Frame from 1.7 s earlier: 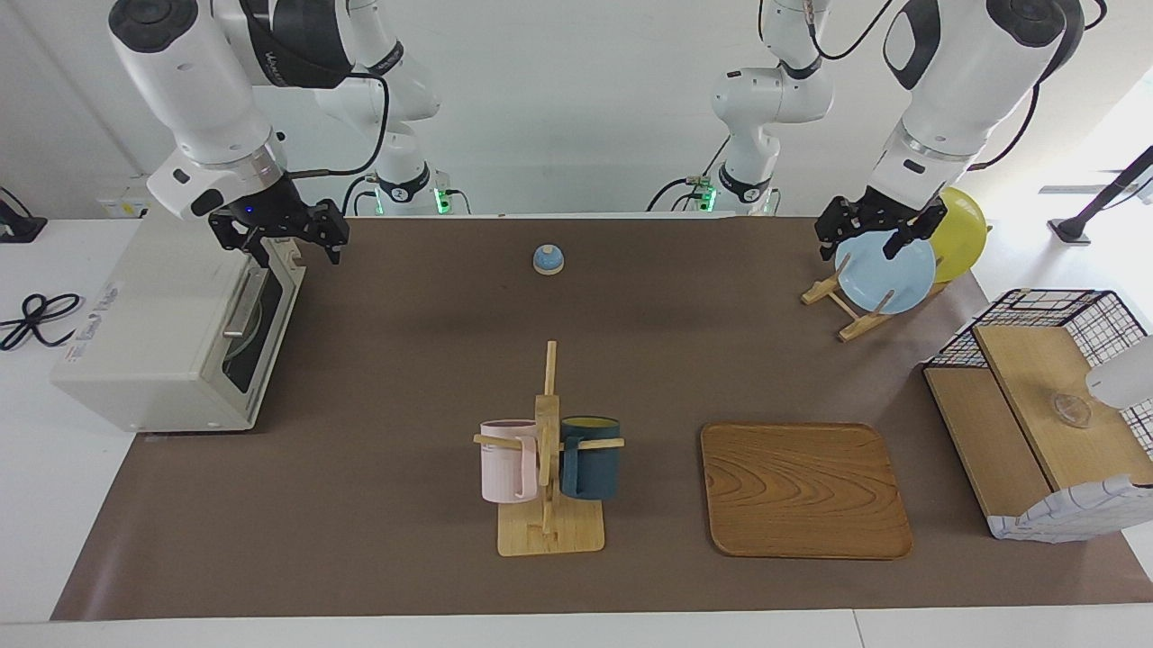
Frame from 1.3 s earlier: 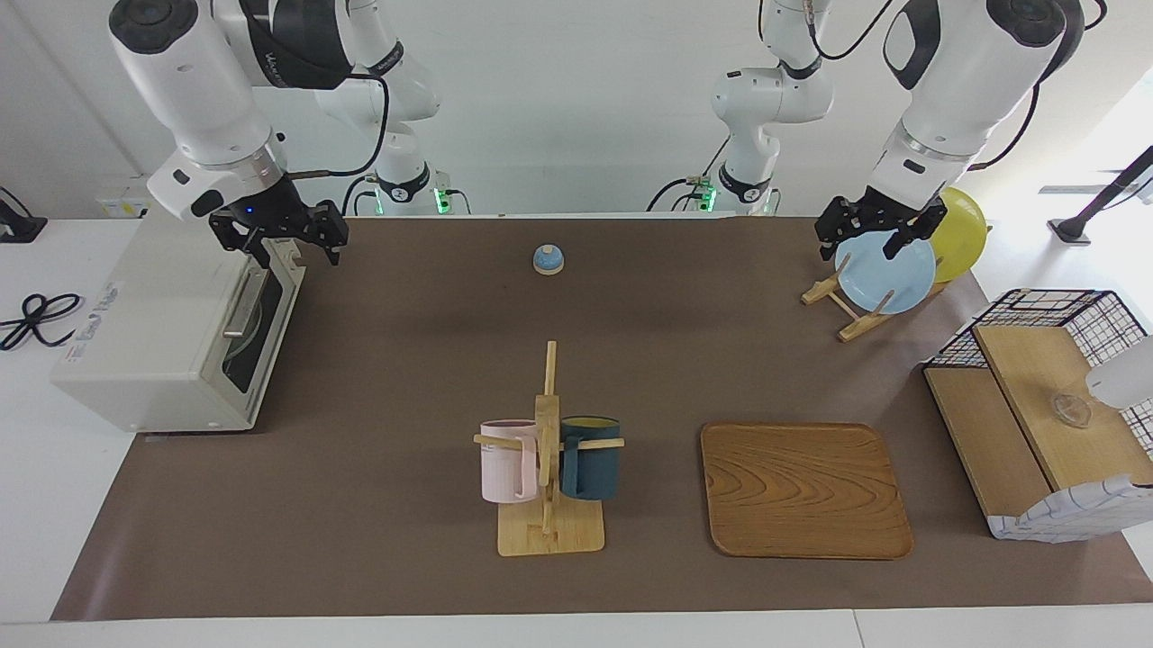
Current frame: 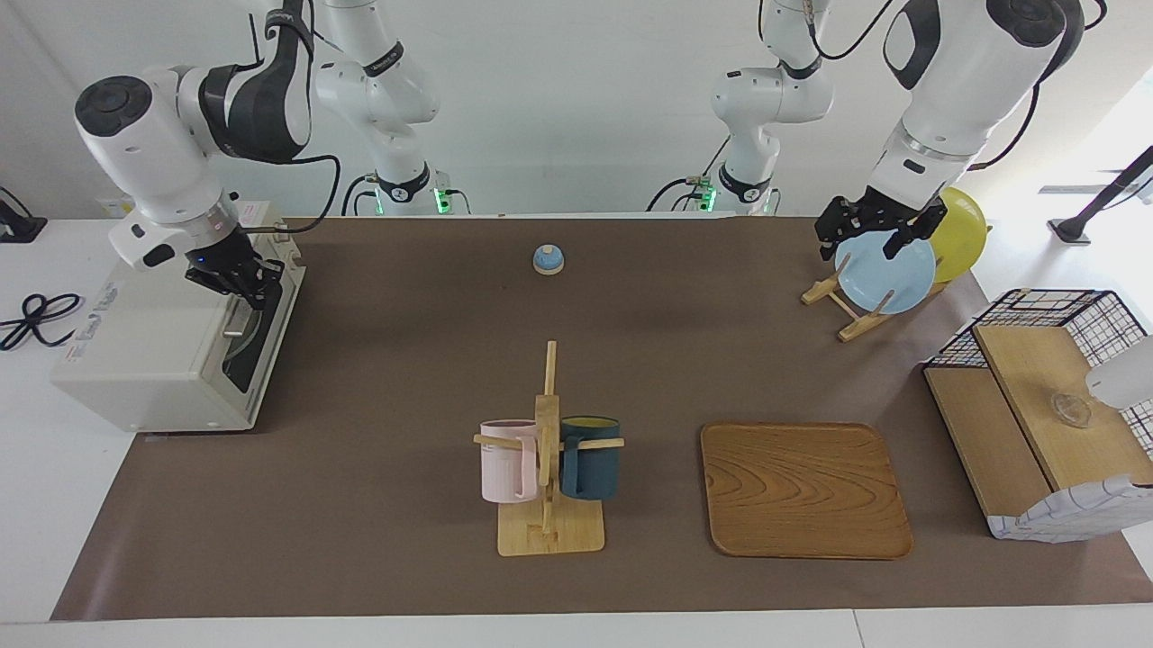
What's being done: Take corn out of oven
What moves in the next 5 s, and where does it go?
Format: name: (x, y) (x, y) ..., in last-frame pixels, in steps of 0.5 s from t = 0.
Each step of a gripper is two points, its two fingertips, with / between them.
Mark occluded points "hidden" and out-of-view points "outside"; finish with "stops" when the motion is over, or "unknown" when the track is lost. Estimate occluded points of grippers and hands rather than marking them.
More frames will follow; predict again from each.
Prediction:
toaster oven door: (259, 329) (259, 329) (259, 329) (261, 329) (276, 330) (294, 336) (309, 345) (316, 353) stops
pale green plate: hidden hidden hidden hidden (224, 324) (234, 325) (243, 326) (253, 327) stops
yellow corn cob: hidden hidden hidden hidden (228, 320) (234, 322) (243, 324) (255, 328) stops
robot's right gripper: (259, 305)/(259, 305) (246, 303)/(246, 303) (242, 306)/(243, 306) (250, 307)/(250, 307) (291, 318)/(292, 317) (332, 336)/(332, 336) (357, 359)/(357, 359) (362, 360)/(363, 360) (361, 353)/(365, 353) (326, 331)/(343, 333) (310, 325)/(327, 328)

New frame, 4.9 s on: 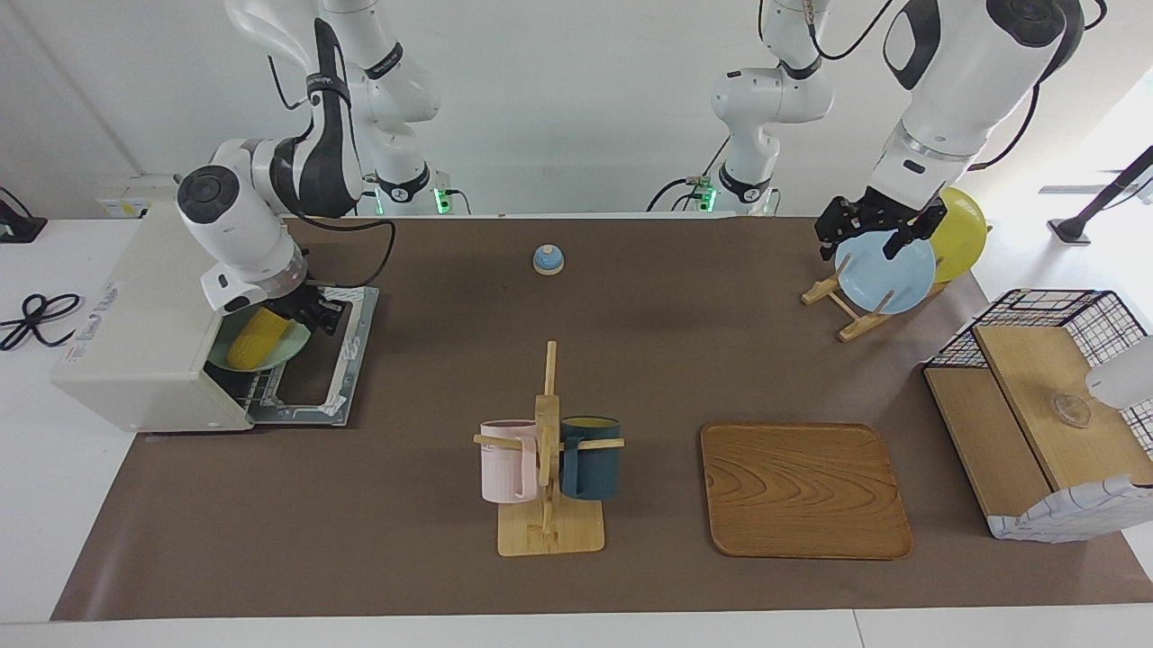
pale green plate: (259, 329) (259, 329) (259, 329) (268, 325) (311, 319) (408, 319) (508, 334) (564, 352) (577, 353) stops
yellow corn cob: (261, 333) (261, 333) (261, 333) (265, 325) (299, 312) (394, 311) (494, 326) (549, 345) (574, 350) (591, 358) (591, 358)
robot's left gripper: (828, 256)/(887, 254) (828, 256)/(887, 254) (829, 256)/(888, 254) (829, 256)/(888, 254) (830, 257)/(888, 254) (835, 257)/(894, 254) (836, 257)/(894, 254) (845, 260)/(903, 256) (845, 262)/(904, 258) (825, 265)/(885, 265) (702, 289)/(758, 301)
robot's right gripper: (309, 326)/(326, 330) (300, 321)/(317, 325) (303, 325)/(319, 328) (310, 322)/(313, 323) (352, 315)/(353, 315) (463, 311)/(465, 312) (565, 336)/(566, 336) (612, 347)/(614, 347) (629, 350)/(639, 350) (575, 316)/(585, 316) (476, 308)/(476, 308)

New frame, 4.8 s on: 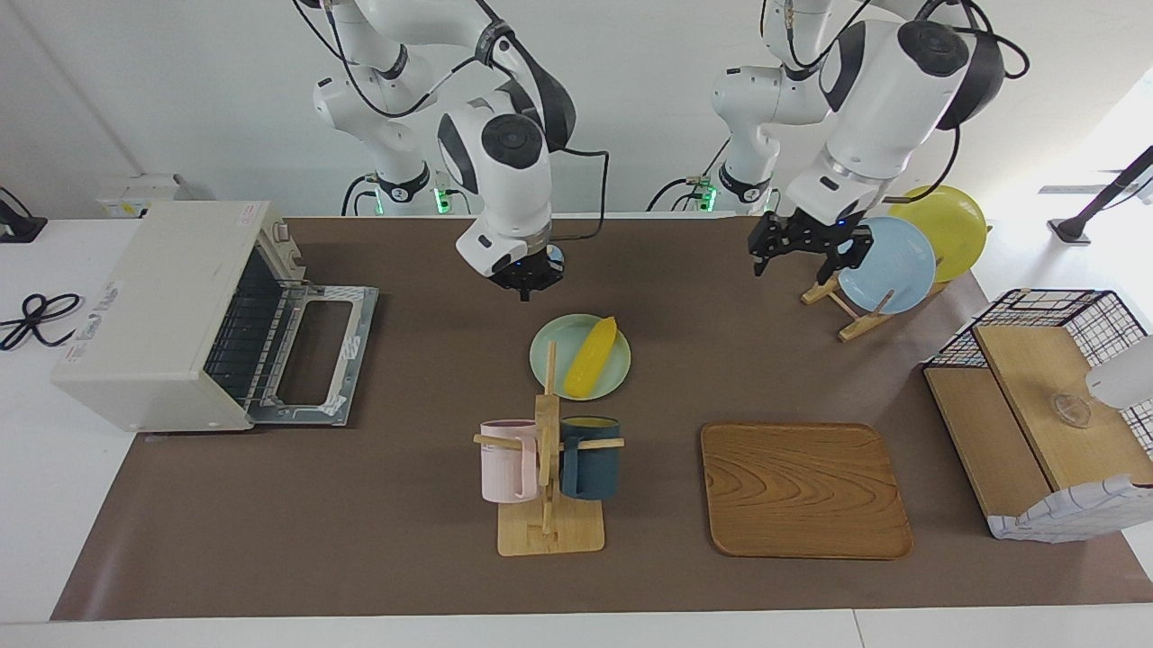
toaster oven door: (317, 355) (317, 355) (317, 355) (317, 355) (317, 354) (314, 350) (285, 333) (265, 330) stops
yellow corn cob: (591, 358) (591, 358) (591, 358) (590, 360) (587, 360) (591, 362) (713, 378) (791, 440) (813, 493) stops
robot's left gripper: (764, 274)/(822, 281) (638, 318)/(690, 332) (585, 352)/(632, 369) (570, 354)/(614, 372) (566, 354)/(608, 372) (578, 364)/(603, 373) (698, 378)/(727, 382) (790, 458)/(818, 457) (797, 503)/(824, 500) (795, 501)/(840, 501) (823, 460)/(881, 457)
robot's right gripper: (527, 299)/(528, 299) (417, 319)/(418, 319) (390, 324)/(391, 324) (381, 327)/(381, 327) (375, 328)/(375, 328) (370, 322)/(370, 322) (320, 297)/(320, 297) (263, 279)/(263, 279) (268, 257)/(269, 257) (302, 251)/(302, 251) (317, 245)/(328, 244)

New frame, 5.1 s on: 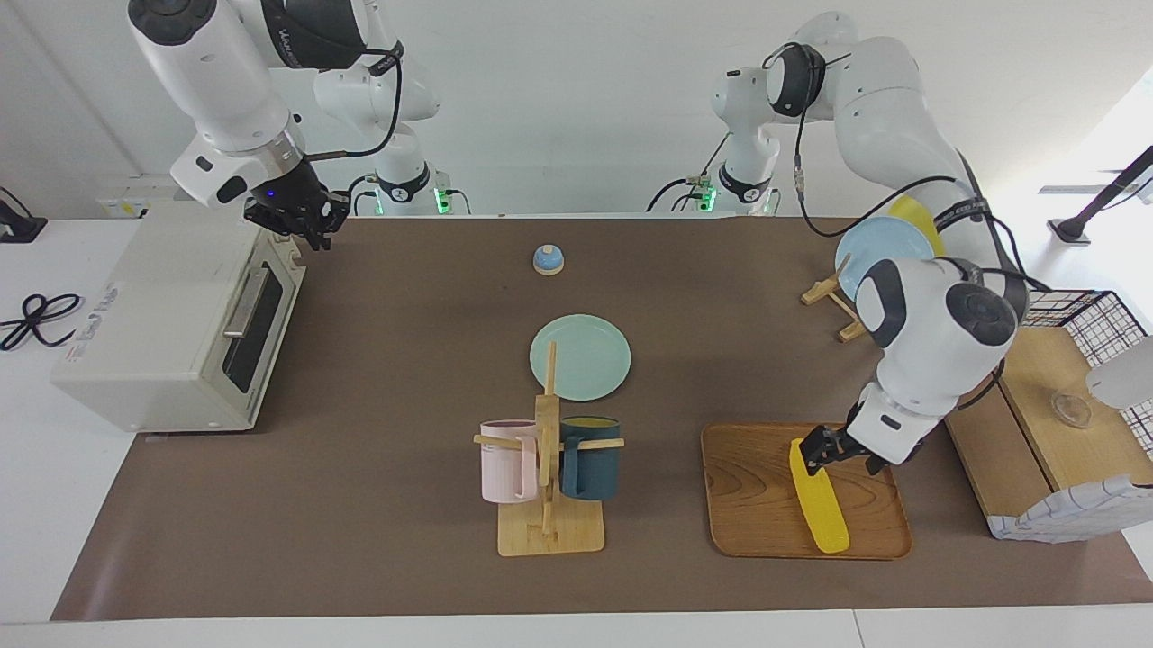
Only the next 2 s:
robot's left gripper: (835, 436)/(893, 433) (865, 295)/(927, 291) (851, 221)/(910, 216) (860, 231)/(917, 225) (854, 244)/(911, 237)
robot's right gripper: (312, 245)/(334, 243) (282, 241)/(346, 238) stops

